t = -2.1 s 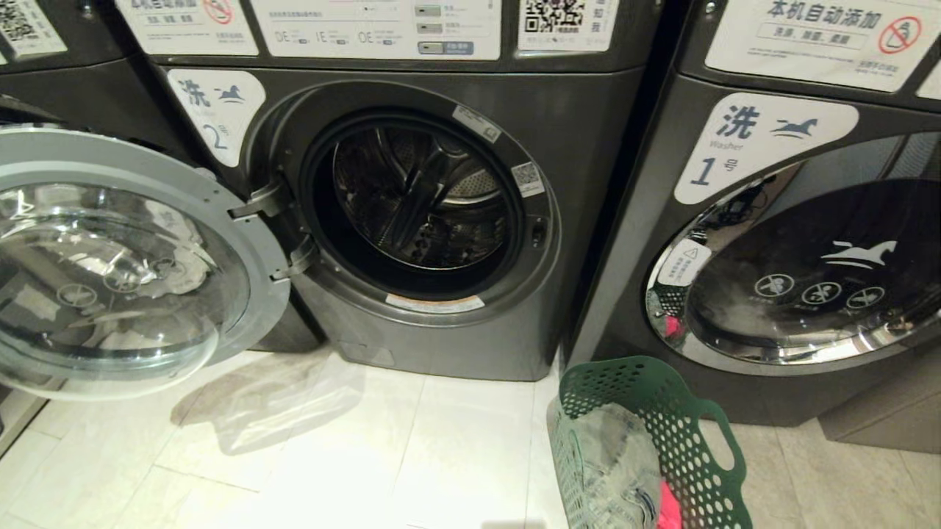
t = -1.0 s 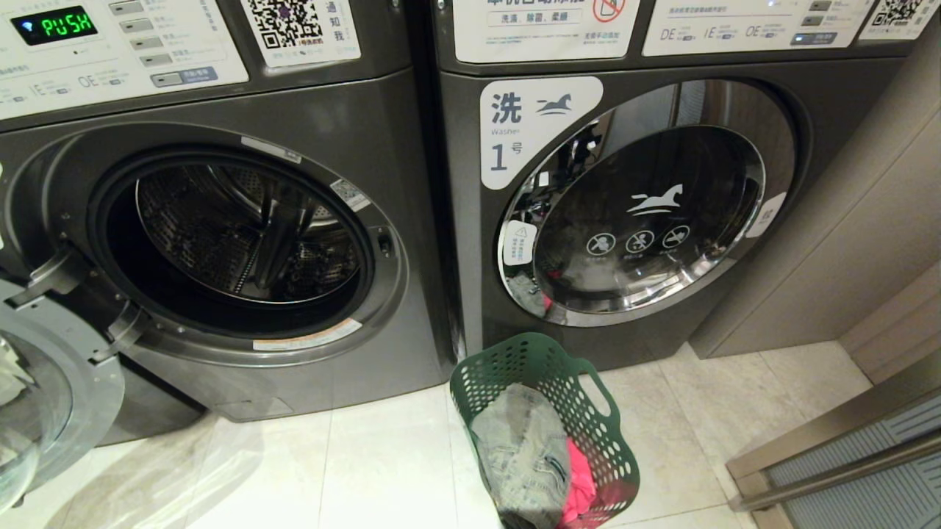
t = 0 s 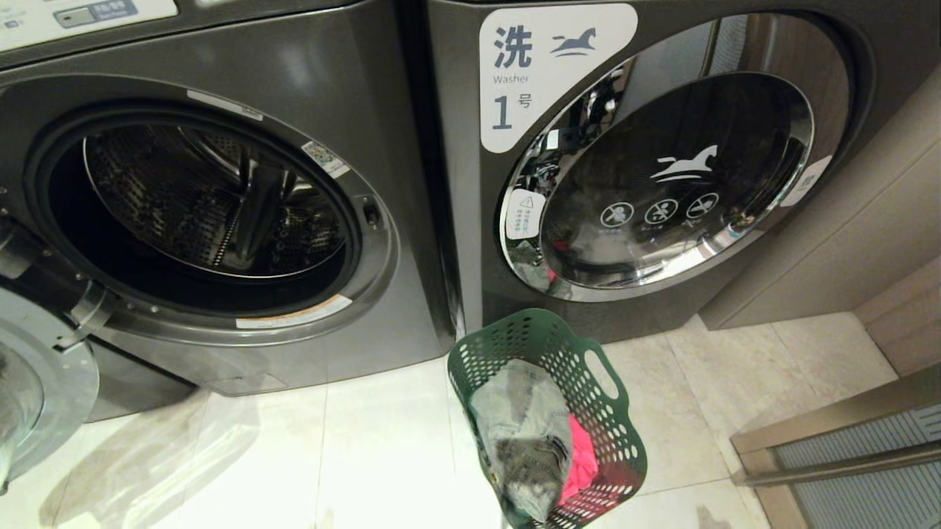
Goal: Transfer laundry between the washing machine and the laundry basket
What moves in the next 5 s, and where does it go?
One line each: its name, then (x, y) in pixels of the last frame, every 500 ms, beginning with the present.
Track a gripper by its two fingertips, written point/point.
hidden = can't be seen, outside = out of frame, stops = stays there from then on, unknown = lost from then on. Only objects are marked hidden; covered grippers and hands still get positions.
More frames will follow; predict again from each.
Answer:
faded denim shorts: (522, 436) (522, 432) (526, 430) (569, 429) (586, 429) (603, 428) (616, 428) stops
green perforated laundry basket: (545, 420) (545, 417) (551, 417) (603, 417) (623, 417) (643, 416) (657, 416) stops
robot's right gripper: outside outside outside outside outside outside outside (822, 444)/(861, 452) (719, 425)/(773, 436) (673, 409)/(720, 414) (654, 411)/(698, 411)

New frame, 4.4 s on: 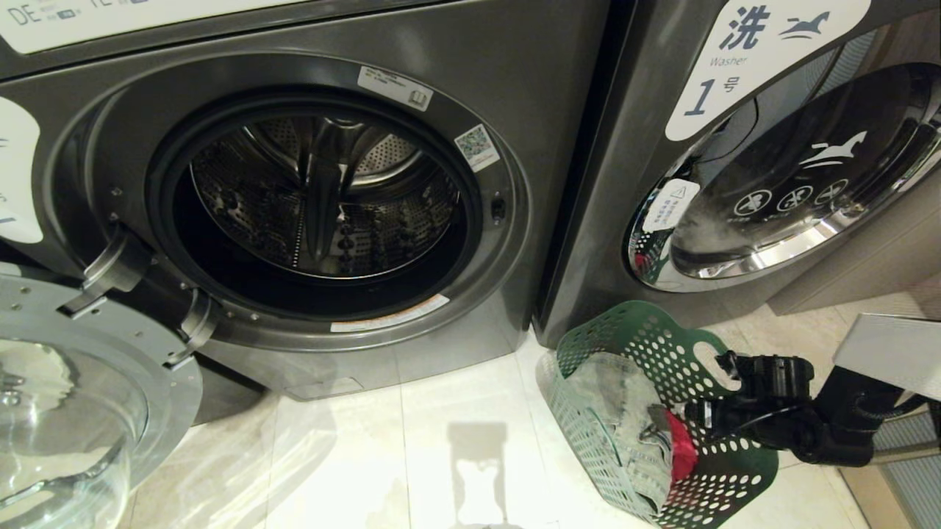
robot's right gripper: (682, 407)/(730, 413) (657, 411)/(702, 412) (638, 409)/(680, 406) (626, 415)/(665, 410) (621, 417)/(658, 410) (621, 438)/(658, 432) (632, 440)/(649, 438) (645, 436)/(647, 435) (658, 417)/(660, 416) (659, 415)/(660, 414) (669, 466)/(691, 458)

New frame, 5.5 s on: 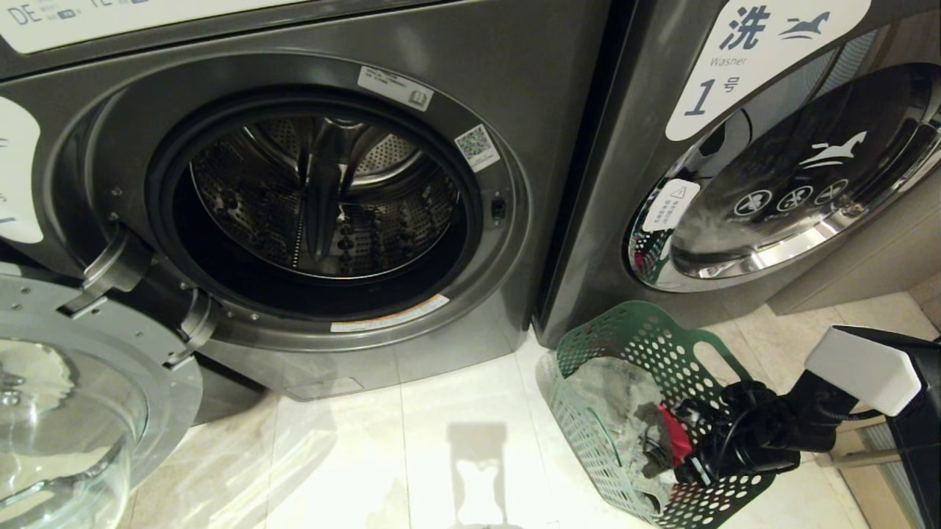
robot's right gripper: (665, 483)/(690, 466) (661, 441)/(693, 426) (642, 409)/(677, 399) (625, 401)/(659, 388) (627, 406)/(662, 392) (621, 418)/(655, 404) (621, 440)/(653, 427) (622, 443)/(654, 432) (635, 442)/(646, 438) (640, 435)/(642, 434) (650, 403)/(651, 402)

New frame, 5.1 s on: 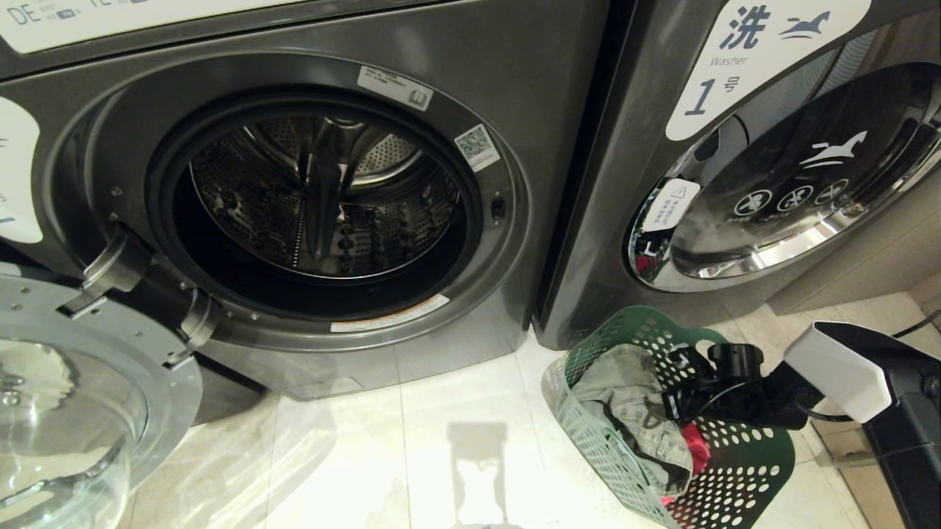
faded denim shorts: (631, 417) (640, 409) (668, 382) (697, 353) (719, 321) (696, 271) (615, 315) (576, 344) (569, 370) (566, 348) (555, 315)
green perforated laundry basket: (668, 422) (668, 422) (668, 422) (668, 422) (668, 422) (668, 422) (668, 422) (682, 436) (713, 467) (758, 483) (765, 482)
robot's right gripper: (654, 396)/(656, 395) (672, 394)/(674, 394) (701, 381)/(703, 381) (763, 333)/(766, 331) (823, 270)/(827, 268) (790, 210)/(794, 206) (678, 254)/(681, 249) (615, 279)/(617, 274) (608, 295)/(611, 290) (626, 286)/(628, 282) (621, 250)/(624, 247)

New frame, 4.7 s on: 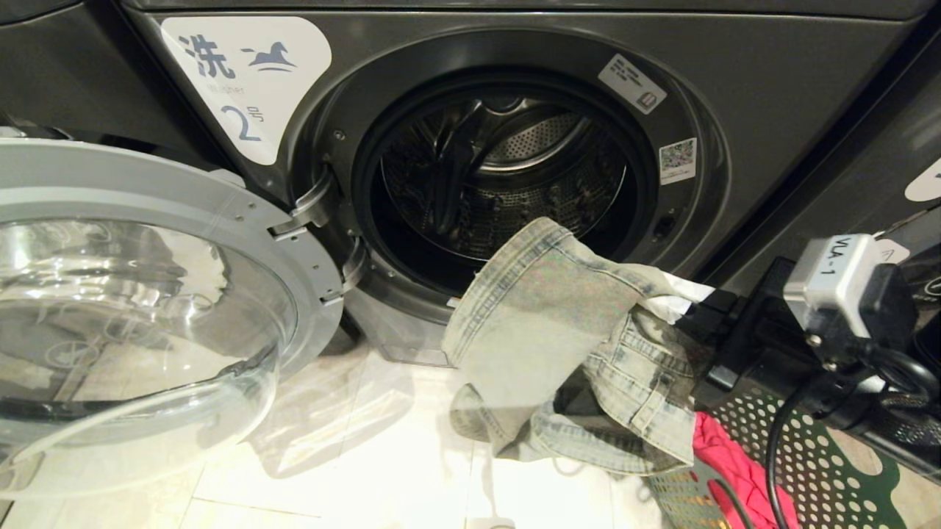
faded denim shorts: (568, 348) (549, 299) (532, 250) (521, 232) (510, 235) (504, 236) (503, 238) (501, 240) (502, 254) (503, 271) (504, 272)
robot's right gripper: (635, 277)/(638, 273) (609, 237)/(612, 235) (580, 177)/(583, 175) (526, 170)/(528, 169) (508, 166)/(511, 165) (507, 167)/(510, 166) (490, 173)/(528, 165) (477, 184)/(533, 172) (495, 199)/(555, 189) (502, 226)/(560, 221) (472, 215)/(534, 211)

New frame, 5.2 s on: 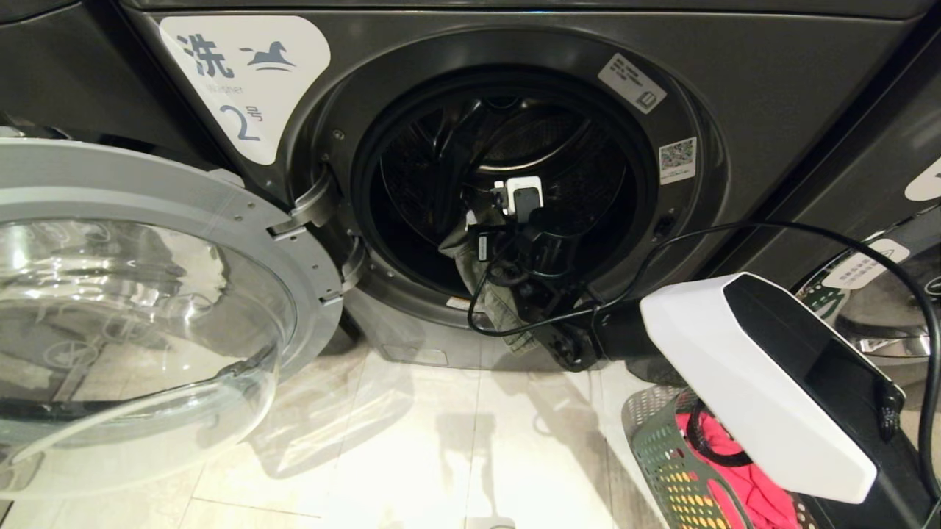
faded denim shorts: (504, 272) (504, 272) (504, 272) (504, 272) (504, 272) (504, 270) (502, 264) (512, 246) (523, 228) (517, 239) (515, 245)
robot's right gripper: (471, 211)/(534, 208) (474, 229)/(544, 221) (506, 318)/(576, 294) (511, 328)/(575, 310) (520, 331)/(582, 319) (506, 316)/(562, 308) (527, 295)/(541, 293) (530, 208)/(538, 208) (514, 176)/(544, 176) (489, 202)/(541, 197) (515, 218)/(569, 220)

